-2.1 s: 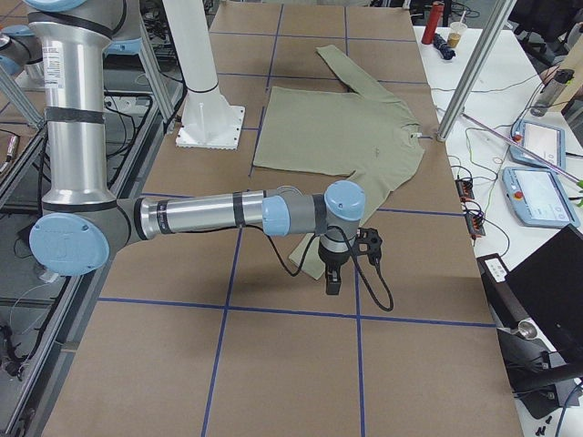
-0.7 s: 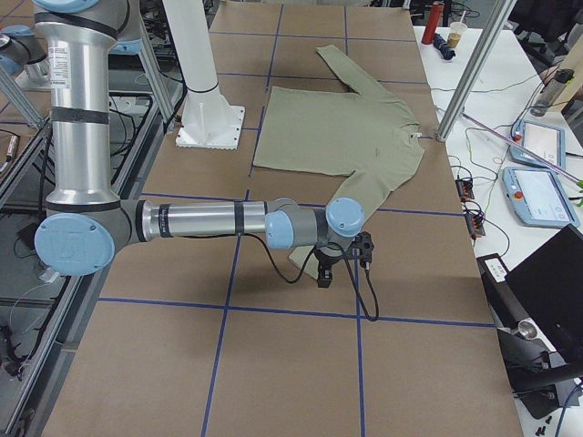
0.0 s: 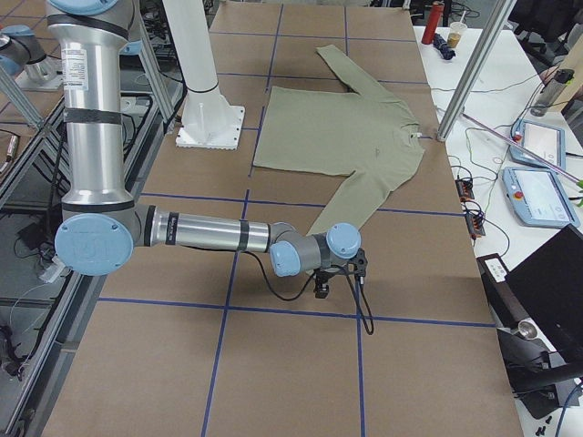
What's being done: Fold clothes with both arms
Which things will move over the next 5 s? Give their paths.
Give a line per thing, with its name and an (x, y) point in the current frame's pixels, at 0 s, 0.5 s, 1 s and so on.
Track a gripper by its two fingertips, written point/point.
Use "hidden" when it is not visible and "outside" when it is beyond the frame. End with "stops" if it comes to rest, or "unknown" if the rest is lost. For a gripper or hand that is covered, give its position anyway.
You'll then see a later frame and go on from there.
olive green long-sleeve shirt: (344, 143) (344, 143) (344, 143) (344, 143) (345, 142) (345, 142) (345, 140) (344, 135) (342, 131) stops
robot's right gripper: (317, 263)/(317, 290) (324, 263)/(319, 287) (323, 263)/(318, 286) (320, 264)/(315, 285) (318, 268)/(316, 281) (318, 269)/(318, 270) (329, 220)/(329, 221) (353, 144)/(353, 145) (370, 92)/(370, 92) (361, 86)/(361, 86) (355, 79)/(355, 79)

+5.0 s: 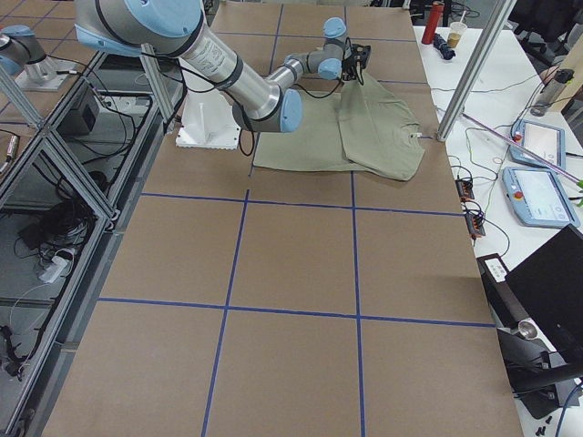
robot's left gripper: outside outside (338, 2)/(333, 9) (337, 24)/(334, 31) (336, 37)/(335, 42) (332, 45)/(331, 49) (331, 46)/(331, 50) (330, 47)/(330, 50) (330, 49)/(330, 49) (332, 48)/(331, 48) (346, 49)/(346, 49)
robot's right gripper: (355, 79)/(355, 79) (355, 77)/(355, 78) (356, 61)/(352, 75) (354, 63)/(348, 81) (351, 87)/(345, 106) (349, 97)/(344, 118) (349, 98)/(344, 119) (348, 98)/(343, 119) (348, 97)/(343, 118) (348, 101)/(342, 122) (356, 119)/(351, 141)

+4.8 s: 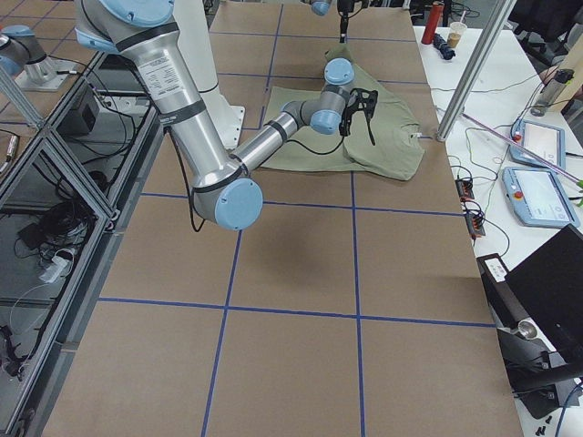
robot's left gripper: (340, 46)/(340, 46) (354, 65)/(354, 65) (371, 100)/(371, 100) (371, 129)/(371, 129) (360, 121)/(364, 120) (336, 99)/(338, 98) (322, 84)/(322, 84) (317, 80)/(317, 81) stops
robot's right gripper: (353, 111)/(347, 133) (358, 133)/(355, 156) (361, 143)/(357, 167) (361, 151)/(357, 175) (357, 148)/(353, 172) (330, 139)/(324, 159) (292, 137)/(283, 154) (265, 145)/(254, 161) (261, 152)/(251, 166) (260, 159)/(253, 169) (256, 163)/(256, 164)

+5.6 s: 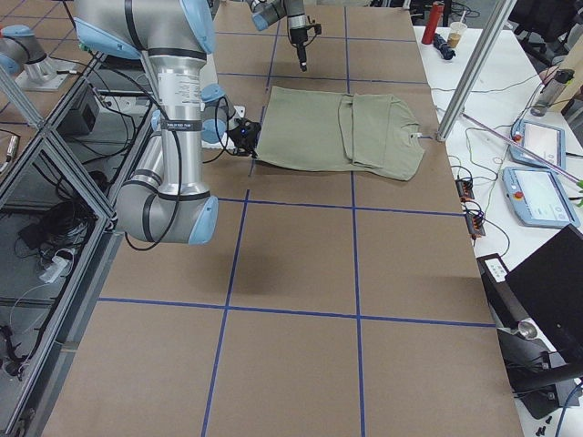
olive green long-sleeve shirt: (337, 133) (337, 133) (337, 133) (337, 133) (336, 132) (334, 131) (333, 130) (330, 130) (336, 130) (348, 131) (359, 132)
robot's left gripper: (303, 70)/(304, 74) (285, 78)/(287, 83) (278, 84)/(280, 90) (276, 87)/(278, 93) (273, 89)/(275, 94) (273, 91)/(273, 91) (258, 85)/(259, 85) (250, 81)/(250, 81) (289, 75)/(289, 75) (331, 74)/(332, 74) (357, 73)/(357, 73)
robot's right gripper: (256, 158)/(255, 158) (255, 157)/(254, 157) (255, 157)/(254, 157) (255, 156)/(254, 157) (255, 156)/(254, 157) (255, 156)/(254, 157) (251, 155)/(251, 156) (249, 151)/(248, 151) (285, 140)/(285, 141) (342, 143)/(341, 144) (378, 152)/(377, 152)

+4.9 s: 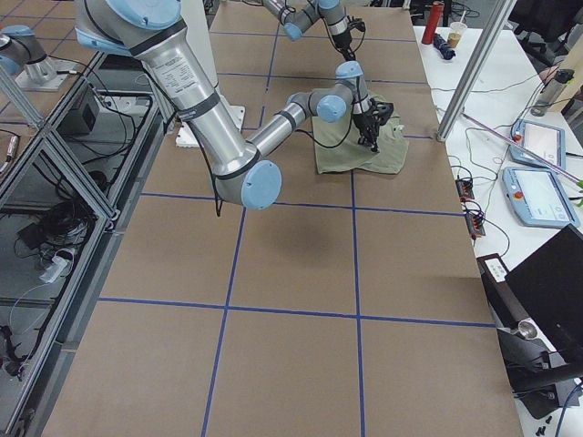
robot's left gripper: (354, 72)/(354, 72) (370, 80)/(370, 80) (373, 83)/(374, 83) (373, 83)/(374, 84) (371, 81)/(374, 83) (362, 77)/(364, 79) (357, 74)/(359, 76) stops
robot's right gripper: (375, 151)/(375, 151) (391, 161)/(390, 162) (392, 165)/(391, 166) (391, 162)/(390, 163) (388, 151)/(383, 160) (363, 157)/(356, 169) (337, 156)/(328, 167) (330, 165)/(321, 175) (329, 166)/(321, 174) (332, 166)/(325, 174) (335, 166)/(328, 174)

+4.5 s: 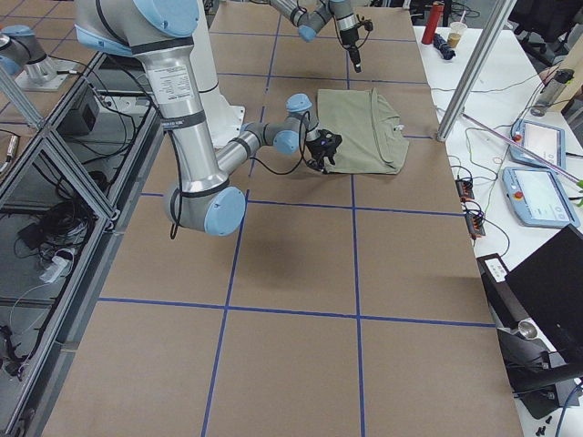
olive green long-sleeve shirt: (361, 132) (361, 132) (359, 132) (340, 137) (321, 142) (308, 146) stops
robot's left gripper: (357, 72)/(359, 74) (358, 71)/(359, 73) (358, 71)/(359, 73) (357, 71)/(358, 73) (345, 66)/(346, 67) (326, 69)/(327, 69) (310, 81)/(313, 84) (308, 88)/(312, 94) (309, 92)/(313, 98) (310, 95)/(313, 100) (311, 98)/(311, 99)
robot's right gripper: (333, 165)/(326, 174) (335, 166)/(328, 174) (334, 169)/(329, 174) (326, 161)/(326, 161) (275, 146)/(275, 146) (239, 148)/(237, 150) (256, 133)/(242, 142) (303, 117)/(289, 131) (314, 121)/(301, 136) stops

